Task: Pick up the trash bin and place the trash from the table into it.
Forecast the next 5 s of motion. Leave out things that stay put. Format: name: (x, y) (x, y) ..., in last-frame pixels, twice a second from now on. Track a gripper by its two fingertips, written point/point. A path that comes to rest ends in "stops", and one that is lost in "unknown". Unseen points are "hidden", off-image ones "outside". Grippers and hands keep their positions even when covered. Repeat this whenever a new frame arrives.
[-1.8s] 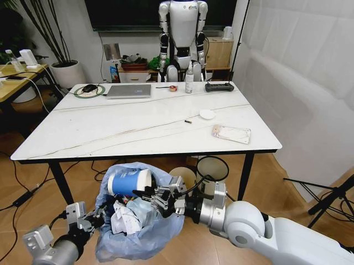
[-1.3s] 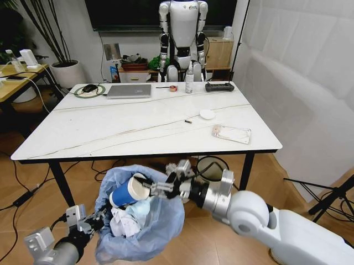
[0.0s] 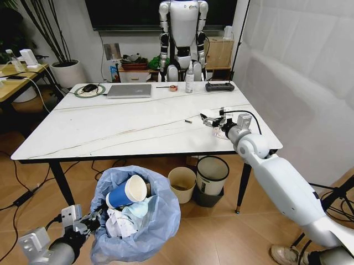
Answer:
robot's right gripper: (219, 113)/(202, 115) (216, 113)/(200, 115) (213, 109)/(197, 112) (208, 111)/(194, 115) (211, 113)/(197, 117) (212, 114)/(198, 118) (211, 114)/(197, 118) (210, 115)/(199, 119) (206, 116)/(202, 117) (207, 116)/(205, 116) (204, 115)/(204, 115)

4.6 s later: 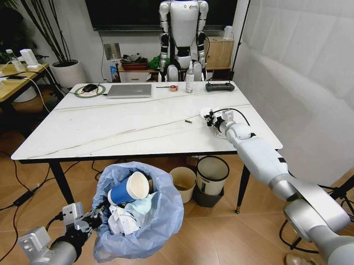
white plastic cup lid: (208, 113) (208, 114) (208, 114) (209, 114) (210, 113) (211, 113) (203, 109) (166, 118) (131, 157) (104, 191) (105, 201)
robot's right gripper: (207, 116)/(205, 117) (204, 114)/(204, 114) (206, 115)/(199, 117) (210, 115)/(200, 118) (207, 118)/(206, 119) (207, 117)/(207, 117) (204, 109)/(204, 109) (165, 116)/(165, 116) (113, 163)/(113, 163) (99, 201)/(98, 202) (102, 208)/(102, 208)

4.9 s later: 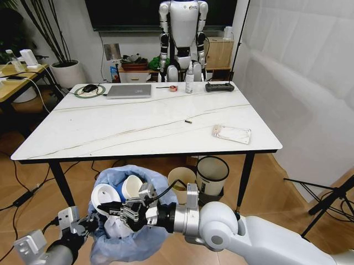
white plastic cup lid: (106, 199) (102, 208) (108, 219) (111, 224) stops
robot's right gripper: (103, 207)/(102, 207) (99, 216)/(99, 216) (109, 206)/(101, 218) (145, 137)/(126, 148) (173, 119)/(156, 123) (182, 117)/(167, 121) (193, 116)/(178, 119) (197, 120)/(183, 123) (196, 121)/(182, 124) (194, 122)/(184, 124) (190, 123)/(187, 124)

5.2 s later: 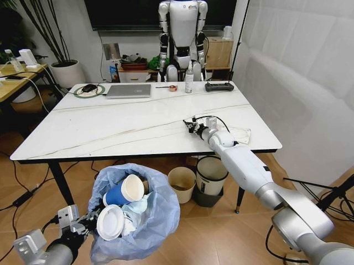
small black battery: (185, 122) (180, 114) (145, 147) (118, 173) (125, 174) (123, 177) (123, 179) (124, 180) (125, 180) (126, 179) (127, 178)
robot's right gripper: (187, 124)/(187, 124) (183, 115)/(183, 115) (152, 130)/(152, 130) (126, 179)/(126, 179) (130, 176)/(130, 176) (137, 179)/(137, 179) (139, 181)/(139, 181) (143, 174)/(135, 183) (178, 128)/(161, 138) (224, 119)/(206, 124) (238, 130)/(222, 138)

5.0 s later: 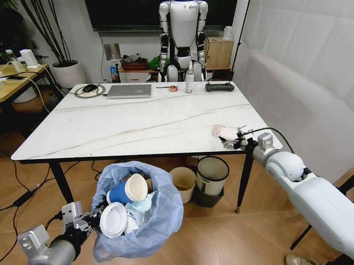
flat plastic packaging bag: (232, 134) (232, 134) (232, 134) (231, 133) (230, 132) (231, 131) (234, 129) (232, 127) (215, 117) (169, 131) (139, 156)
robot's right gripper: (238, 130)/(222, 138) (257, 132)/(241, 140) (257, 129)/(241, 139) (253, 129)/(237, 139) (250, 128)/(235, 138) (247, 129)/(236, 135) (242, 134)/(240, 135) (240, 134)/(240, 134) (227, 125)/(227, 125) (187, 135)/(187, 135) (162, 169)/(162, 169)

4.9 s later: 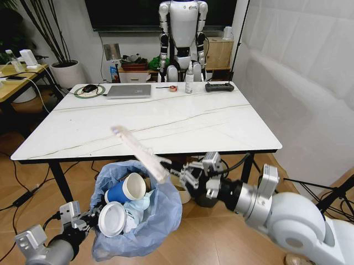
trash bin with blue liner: (136, 209) (136, 211) (134, 211) (133, 212) (131, 213) (130, 215) (128, 214) (127, 214) stops
blue and white paper cup: (126, 189) (124, 191) (122, 193) (121, 194) (119, 195) (118, 197) (117, 196) (116, 195) stops
white plastic cup lid: (112, 219) (111, 221) (110, 221) (109, 222) (108, 224) (107, 226) (105, 225) (104, 225) stops
flat plastic packaging bag: (141, 155) (132, 161) (115, 169) (107, 174) (103, 177) (100, 180) (96, 184) (97, 187) (103, 185) (110, 184) (114, 183)
robot's left gripper: (103, 202)/(103, 202) (102, 204)/(102, 204) (102, 203)/(102, 203) (98, 209)/(98, 209) (98, 209)/(98, 209) (97, 210)/(97, 210) (94, 210)/(95, 210) (92, 209)/(93, 209) stops
robot's right gripper: (165, 163)/(165, 163) (155, 171)/(155, 171) (148, 170)/(148, 170) (136, 188)/(135, 188) (138, 176)/(138, 177) (125, 189)/(125, 189) (132, 184)/(132, 184) (122, 196)/(122, 196) (127, 198)/(127, 198) (132, 196)/(132, 196) (136, 191)/(130, 199)

